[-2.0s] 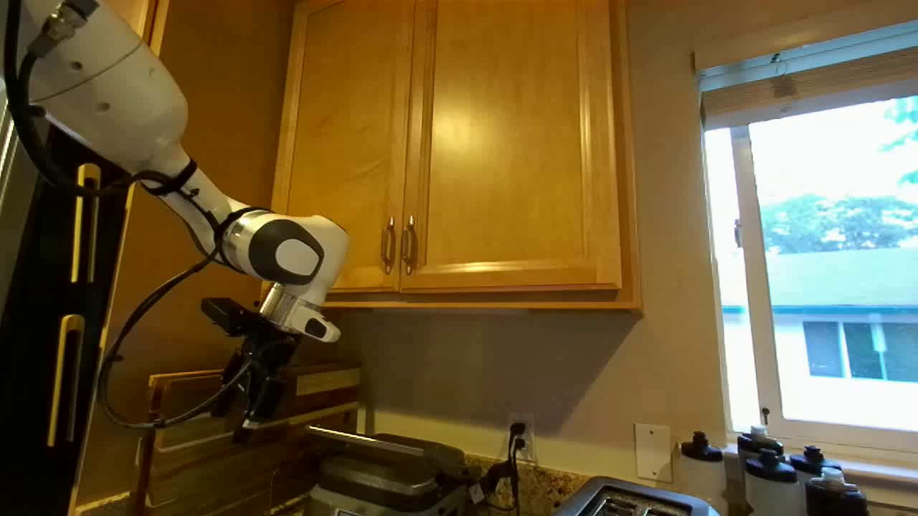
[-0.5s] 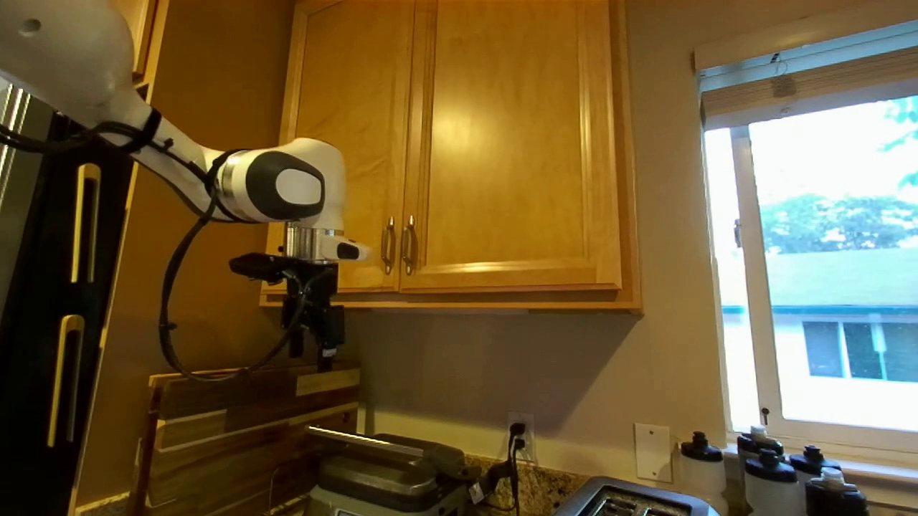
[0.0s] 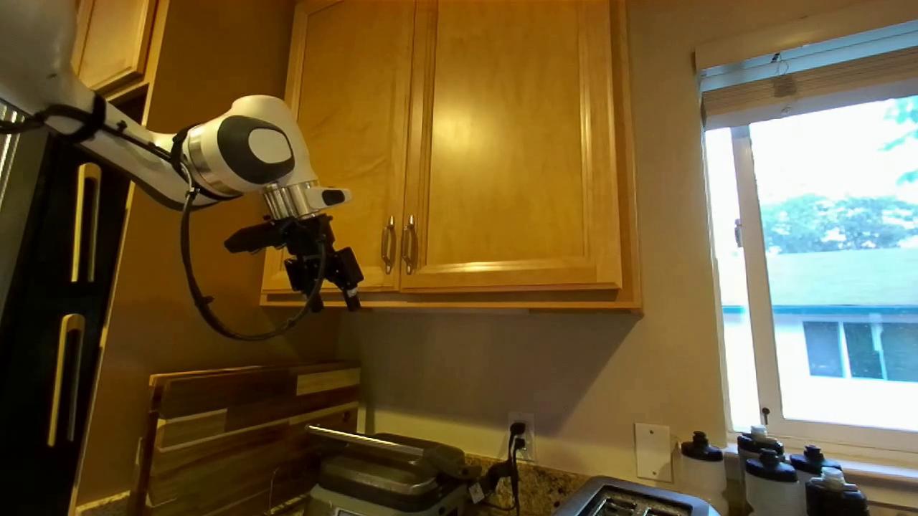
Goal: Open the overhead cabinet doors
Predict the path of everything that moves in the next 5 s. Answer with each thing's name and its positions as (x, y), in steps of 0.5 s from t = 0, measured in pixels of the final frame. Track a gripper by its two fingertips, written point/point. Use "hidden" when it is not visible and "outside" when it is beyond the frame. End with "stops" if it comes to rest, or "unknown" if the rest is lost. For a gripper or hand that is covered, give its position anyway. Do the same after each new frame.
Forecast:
wooden cabinet door with metal handle: (347, 139) (347, 139) (347, 139) (347, 139) (347, 139) (347, 139) (347, 139) (344, 139) (329, 138) (314, 138) (302, 138)
gripper: (353, 310)/(319, 311) (356, 306)/(322, 308) (363, 285)/(331, 286) (378, 255)/(347, 260) (389, 242)/(359, 246) (391, 248)/(372, 249) (391, 249)/(383, 249) (388, 249)/(382, 249) (356, 242)/(350, 243) (317, 234)/(310, 236) (287, 232)/(267, 237)

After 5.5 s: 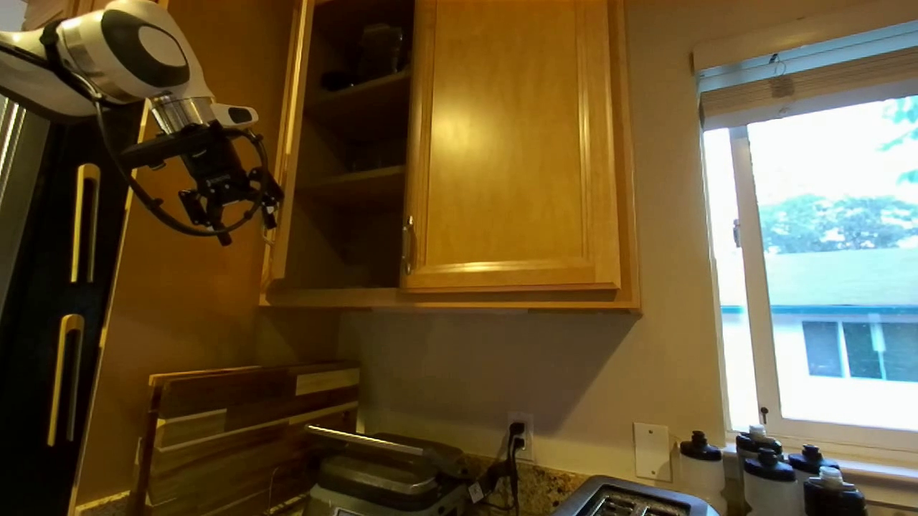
wooden cabinet door with metal handle: (290, 138) (287, 138) (297, 138) (311, 138) (323, 138) (329, 139) (323, 138) (296, 137) (264, 136) (244, 134) (214, 133)
gripper: (273, 230)/(231, 242) (268, 233)/(222, 238) (272, 246)/(234, 249) (326, 230)/(284, 239) (398, 248)/(353, 255) (400, 261)/(356, 265) (385, 260)/(341, 266) (340, 255)/(290, 259) (272, 249)/(212, 252) (240, 247)/(177, 249) (190, 255)/(121, 254)

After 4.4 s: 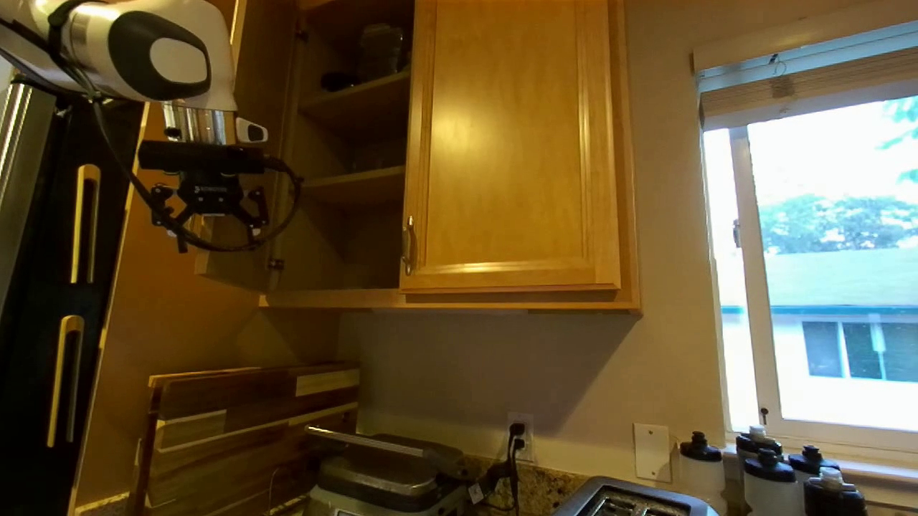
wooden cabinet door with metal handle: (250, 135) (220, 134) (228, 133) (253, 135) (266, 136) (266, 136) (265, 136) (249, 136) (215, 135) (187, 135) (169, 135)
gripper: (252, 247)/(190, 250) (191, 252)/(123, 251) (220, 267)/(153, 265) (260, 279)/(198, 279) (293, 283)/(236, 288) (332, 282)/(279, 290) (347, 280)/(300, 284) (308, 271)/(259, 274) (245, 253)/(188, 255) (205, 246)/(142, 242) (262, 257)/(210, 253)

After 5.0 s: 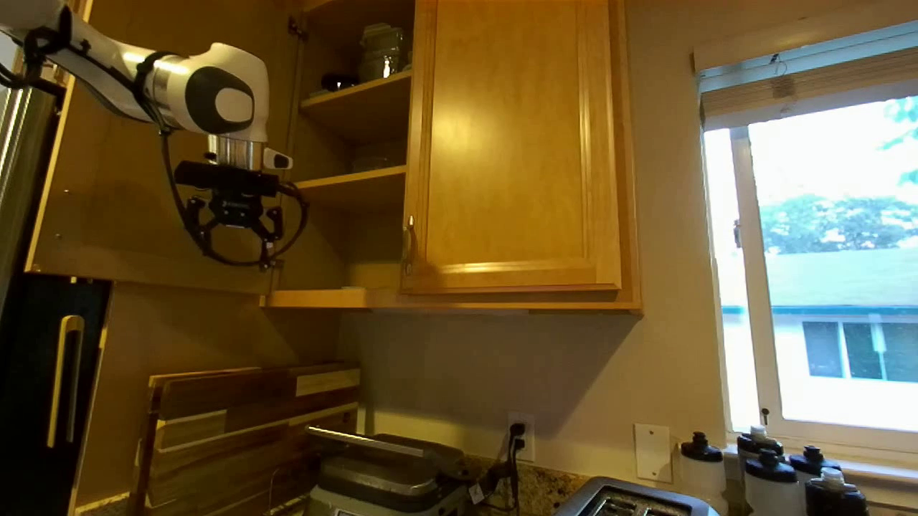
gripper: (262, 257)/(210, 253) (308, 267)/(265, 264) (356, 252)/(320, 257) (389, 241)/(355, 249) (404, 237)/(370, 245) (421, 245)/(387, 253) (416, 250)/(394, 255) (413, 252)/(402, 254) (411, 253)/(404, 254) (400, 254)/(394, 255) (381, 243)/(376, 244)

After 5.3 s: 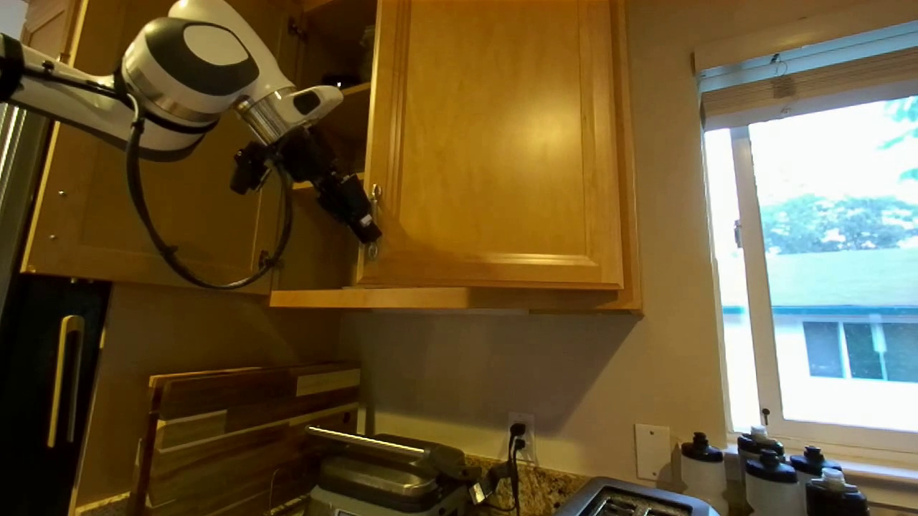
wooden cabinet door with metal handle: (492, 138) (489, 136) (488, 135) (488, 135) (488, 135) (488, 135) (488, 135) (489, 133) (499, 128) (523, 123) (578, 120)
gripper: (377, 237)/(370, 239) (371, 221)/(366, 231) (345, 189)/(359, 219) (307, 211)/(319, 256) (275, 247)/(264, 275) (325, 240)/(305, 265) (379, 234)/(361, 264) (402, 223)/(390, 259) (432, 220)/(428, 259) (459, 225)/(465, 266) (473, 225)/(481, 268)

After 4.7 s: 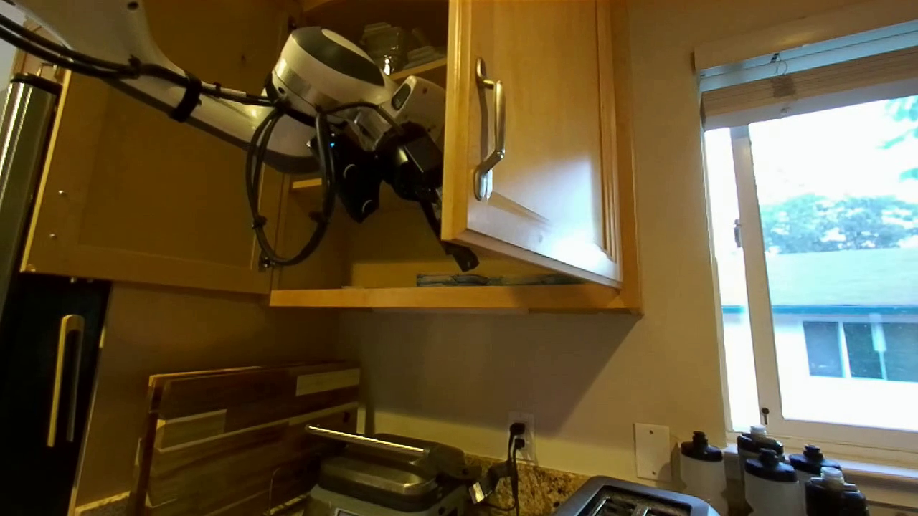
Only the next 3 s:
wooden cabinet door with metal handle: (532, 122) (601, 119) (654, 116) (672, 116) (702, 117) stops
gripper: (465, 224)/(471, 266) (474, 225)/(482, 269) (461, 237)/(461, 273) (412, 270)/(398, 285) (379, 313)/(354, 313) (362, 346)/(328, 343) (362, 346)/(328, 344)

